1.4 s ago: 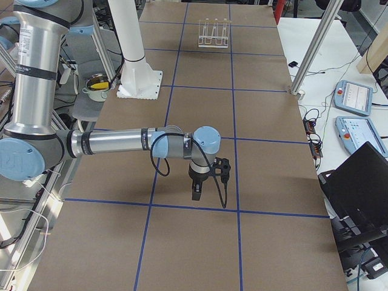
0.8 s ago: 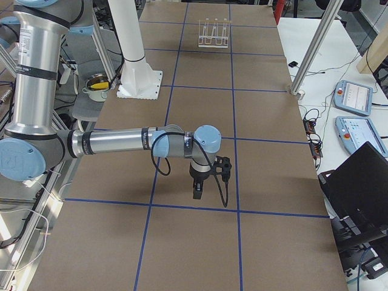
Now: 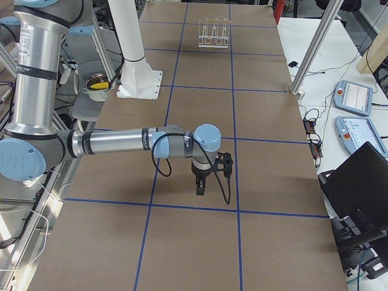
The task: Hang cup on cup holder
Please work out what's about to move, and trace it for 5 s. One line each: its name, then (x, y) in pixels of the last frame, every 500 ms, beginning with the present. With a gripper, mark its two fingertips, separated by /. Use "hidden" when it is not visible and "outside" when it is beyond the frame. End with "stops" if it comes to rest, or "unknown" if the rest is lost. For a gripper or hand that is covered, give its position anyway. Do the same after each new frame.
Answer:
robot's left gripper: outside/(214, 0) outside/(215, 1) outside/(216, 4) (219, 0)/(216, 5) (219, 0)/(216, 5) (220, 0)/(217, 5) (220, 0)/(217, 5) outside/(217, 5) outside/(219, 4) outside/(227, 3) (233, 5)/(233, 7)
robot's right gripper: (199, 172)/(199, 192) (200, 166)/(201, 186) (203, 156)/(205, 174) (207, 141)/(208, 158) (205, 137)/(205, 152) (202, 136)/(203, 152) (200, 138)/(201, 150) (199, 143)/(199, 144) (203, 133)/(203, 133) (208, 118)/(208, 119) (216, 105)/(216, 106)

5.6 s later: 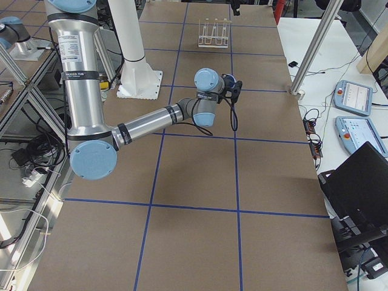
light blue cup: (228, 82) (222, 67) (215, 52) (210, 39) (204, 28) (205, 18) (202, 16) (198, 14) (197, 13) (199, 12) (203, 11)
robot's left gripper: (234, 16)/(236, 16) (229, 25)/(232, 23) (220, 32)/(224, 27) (214, 30)/(219, 22) (210, 27)/(215, 14) (206, 24)/(213, 10) (202, 20)/(210, 5) (197, 20)/(206, 6) (194, 19)/(203, 5) (193, 18)/(202, 5) (192, 15)/(200, 5)
robot's right gripper: (225, 92)/(224, 93) (223, 78)/(222, 79) (212, 63)/(212, 64) (207, 46)/(206, 47) (201, 36)/(201, 36) (201, 26)/(200, 26) (195, 24)/(195, 25) (194, 22)/(194, 23) (193, 21)/(192, 22) (192, 20)/(191, 21) (195, 18)/(192, 23)

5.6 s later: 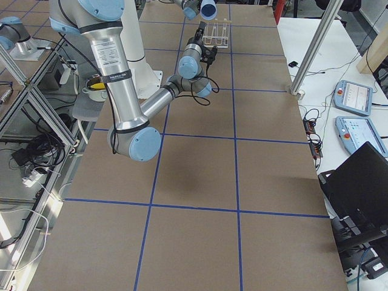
light blue cup: (209, 9) (218, 13) (227, 17) (230, 14) (228, 15) (226, 16) (226, 17) (227, 19) (227, 21) (226, 24) (225, 28)
robot's left gripper: (202, 12)/(210, 1) (218, 20)/(222, 11) (227, 15)/(230, 12) (226, 4)/(227, 8) (223, 7)/(223, 13) (223, 11)/(223, 17) (225, 12)/(225, 17) (227, 14)/(228, 19) (228, 16)/(228, 22) (226, 18)/(227, 24) (225, 21)/(226, 26)
robot's right gripper: (202, 23)/(196, 39) (213, 50)/(211, 67) (223, 92)/(224, 110) (231, 130)/(235, 148) (235, 149)/(239, 167) (237, 151)/(242, 169) (240, 146)/(247, 164) (230, 140)/(237, 157) stops

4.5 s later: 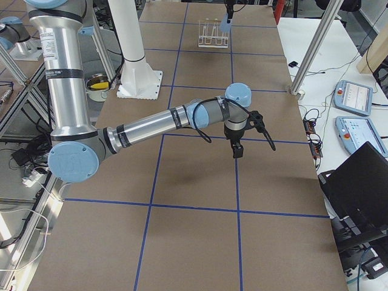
light blue cup: (226, 24) (225, 28) (224, 31) (223, 35) stops
robot's left gripper: (226, 18)/(227, 24) (225, 21)/(226, 26) (226, 23)/(226, 28) (225, 21)/(226, 27) (226, 10)/(224, 16) outside outside outside outside outside/(217, 0) outside/(216, 1)
robot's right gripper: (229, 139)/(235, 156) (229, 139)/(235, 156) (228, 139)/(235, 156) (228, 136)/(234, 153) (228, 135)/(234, 152) (230, 138)/(236, 155) (231, 143)/(236, 161) (221, 153)/(226, 170) (217, 153)/(222, 171) (210, 160)/(213, 179) (206, 174)/(207, 194)

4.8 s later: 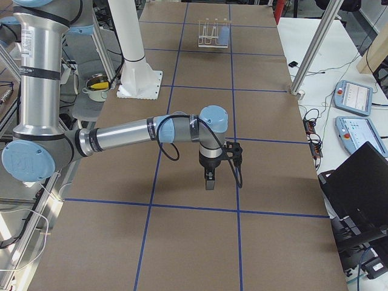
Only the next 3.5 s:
robot's right gripper: (208, 169)/(209, 188) (206, 178)/(206, 198) (208, 175)/(209, 195) stops

